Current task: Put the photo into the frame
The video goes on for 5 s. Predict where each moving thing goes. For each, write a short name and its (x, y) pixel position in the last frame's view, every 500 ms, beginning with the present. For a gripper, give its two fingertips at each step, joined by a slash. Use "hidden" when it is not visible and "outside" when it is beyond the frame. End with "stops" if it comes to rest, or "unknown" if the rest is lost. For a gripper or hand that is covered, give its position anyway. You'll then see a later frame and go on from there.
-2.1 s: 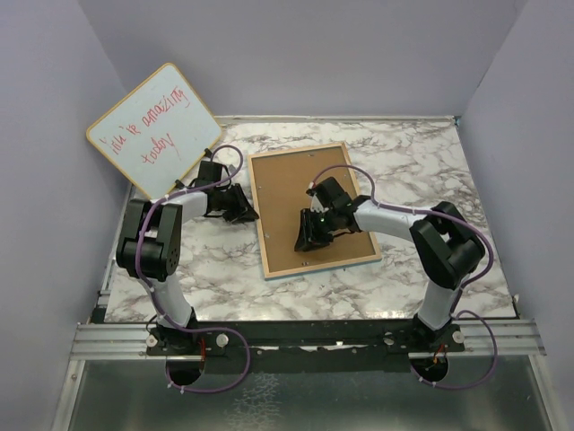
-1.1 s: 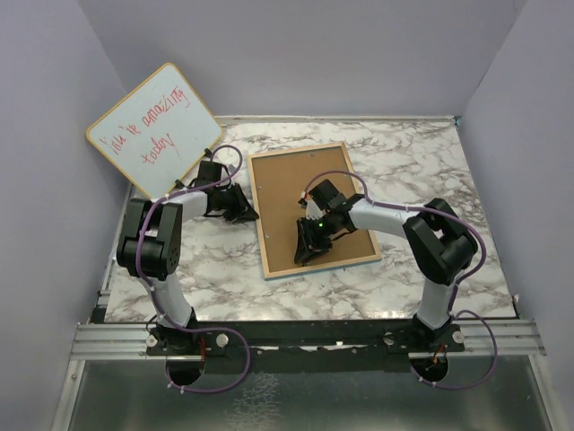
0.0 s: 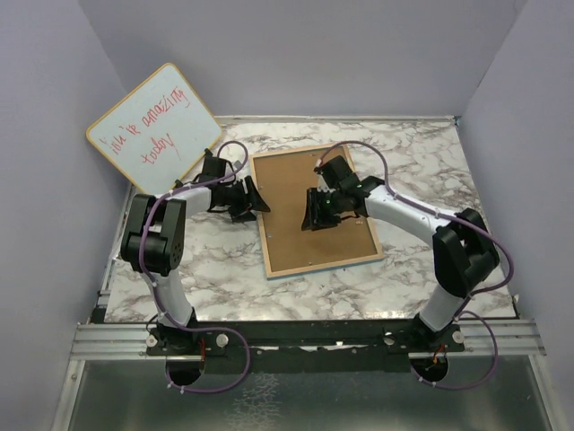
robot's right gripper: (305, 227)/(314, 228) (342, 213)/(351, 216) (347, 214)/(356, 217) (353, 216)/(361, 219) (352, 217)/(359, 219) (348, 218)/(353, 220) (353, 220)/(358, 221) (359, 220)/(364, 222) (361, 220)/(366, 222) (367, 213)/(372, 215) (347, 168)/(354, 171)

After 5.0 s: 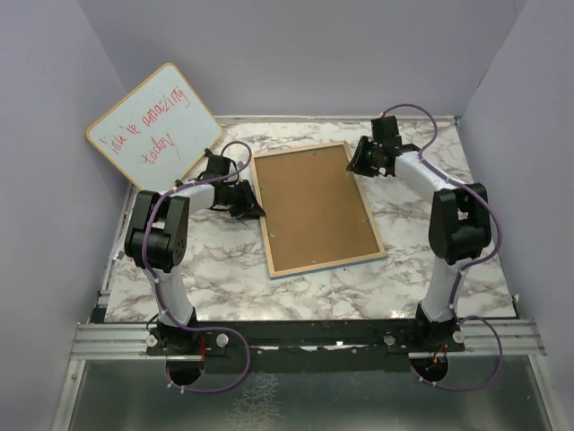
robot's left gripper: (259, 216)/(263, 214) (259, 216)/(263, 214) (259, 216)/(262, 215) (259, 216)/(262, 215) (259, 216)/(262, 214) (251, 202)/(263, 198) (252, 178)/(264, 173) (250, 181)/(257, 178) (251, 184)/(256, 181) stops
robot's right gripper: (348, 169)/(355, 171) (337, 169)/(343, 172) (341, 171)/(347, 174) (346, 172)/(351, 173) (347, 172)/(353, 174) (328, 137)/(334, 141) (316, 145)/(321, 149) (312, 152)/(316, 157) (311, 149)/(316, 153) (309, 146)/(313, 150) (306, 146)/(310, 150)

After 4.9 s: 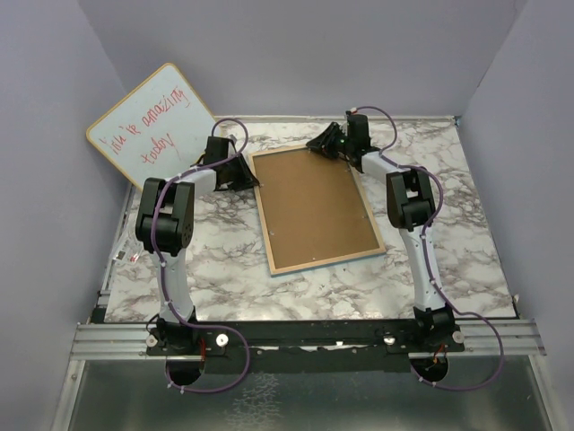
robot's left gripper: (254, 185)/(258, 183) (254, 180)/(260, 177) (239, 166)/(252, 161) (246, 203)/(255, 198) (253, 207)/(257, 204) stops
robot's right gripper: (306, 146)/(310, 150) (314, 140)/(320, 145) (299, 148)/(308, 152) (269, 171)/(276, 176) (258, 178)/(263, 184) (259, 182)/(264, 187) (258, 181)/(263, 187) (259, 184)/(262, 190) (261, 187)/(262, 189) (267, 177)/(270, 178) (258, 184)/(262, 183)

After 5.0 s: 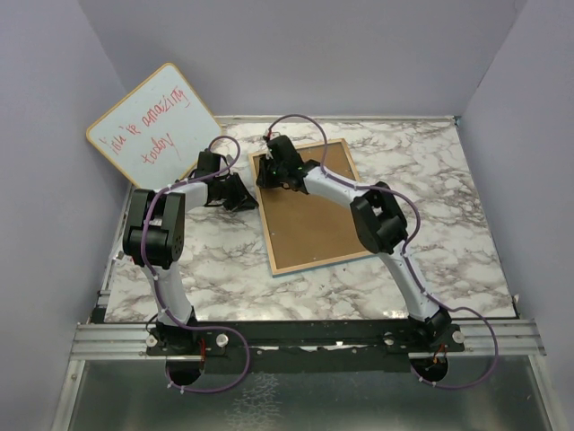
robot's right gripper: (258, 184)/(262, 183) (260, 182)/(260, 182) (264, 184)/(267, 184) (261, 184)/(265, 183) (260, 185)/(264, 183) (263, 188)/(266, 186) (267, 201)/(269, 201) (270, 227)/(271, 227) (273, 231)/(274, 230) (272, 232)/(274, 230) (268, 215)/(272, 213)

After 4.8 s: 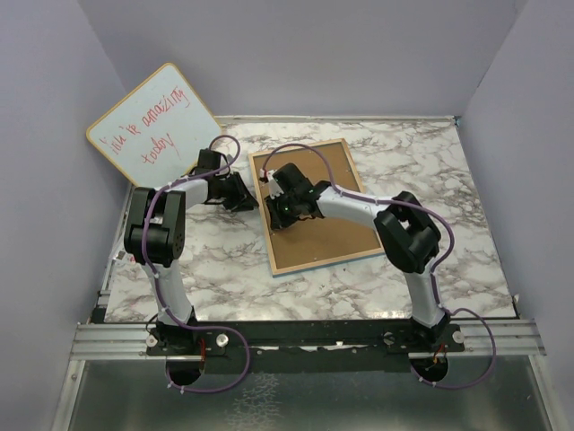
blue wooden picture frame: (314, 205) (314, 205) (314, 205) (312, 203) (310, 202) (305, 198) (298, 193) (295, 191) (293, 188) (286, 180) (267, 172)
robot's left gripper: (254, 207)/(258, 204) (237, 197)/(244, 193) (222, 215)/(233, 208) (221, 216)/(233, 207) (226, 227)/(242, 214) (240, 225)/(255, 214) (233, 218)/(246, 207) (242, 215)/(256, 203) (263, 210)/(265, 207) (256, 192)/(259, 189) (240, 170)/(245, 168)
robot's right gripper: (273, 227)/(275, 225) (256, 192)/(264, 190) (258, 208)/(269, 206) (259, 215)/(265, 213) (262, 212)/(262, 212) (253, 188)/(253, 188) (249, 184)/(249, 184) (248, 187)/(249, 187) (246, 187)/(247, 187) (257, 151)/(276, 154) (287, 136)/(307, 139)

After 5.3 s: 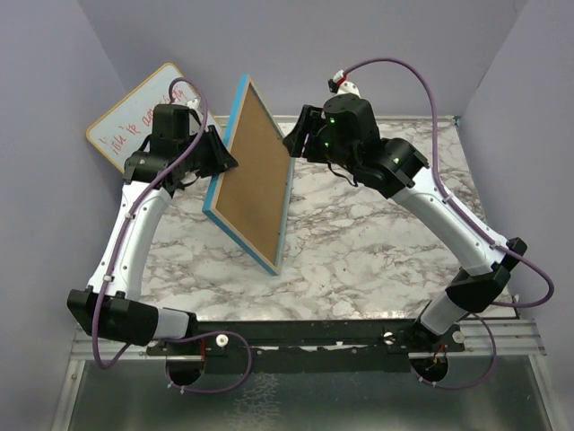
blue wooden picture frame: (255, 175) (256, 166) (257, 156) (270, 159) (282, 167) (297, 174) (313, 181) (316, 190) (311, 199) (309, 203) (309, 206)
robot's left gripper: (232, 164)/(237, 163) (235, 155)/(241, 155) (241, 146)/(247, 148) (260, 146)/(266, 149) (278, 144)/(283, 148) (290, 142)/(309, 157) (298, 138)/(319, 161) (269, 169)/(297, 173) (243, 187)/(269, 187) (242, 186)/(266, 186) (249, 188)/(264, 186)
robot's right gripper: (286, 141)/(305, 143) (275, 128)/(298, 138) (274, 108)/(295, 123) (279, 108)/(297, 126) (293, 119)/(310, 137) (304, 127)/(316, 139) (332, 151)/(341, 159) (344, 181)/(353, 187) (347, 197)/(355, 201) (350, 205)/(362, 209) (357, 198)/(375, 207)

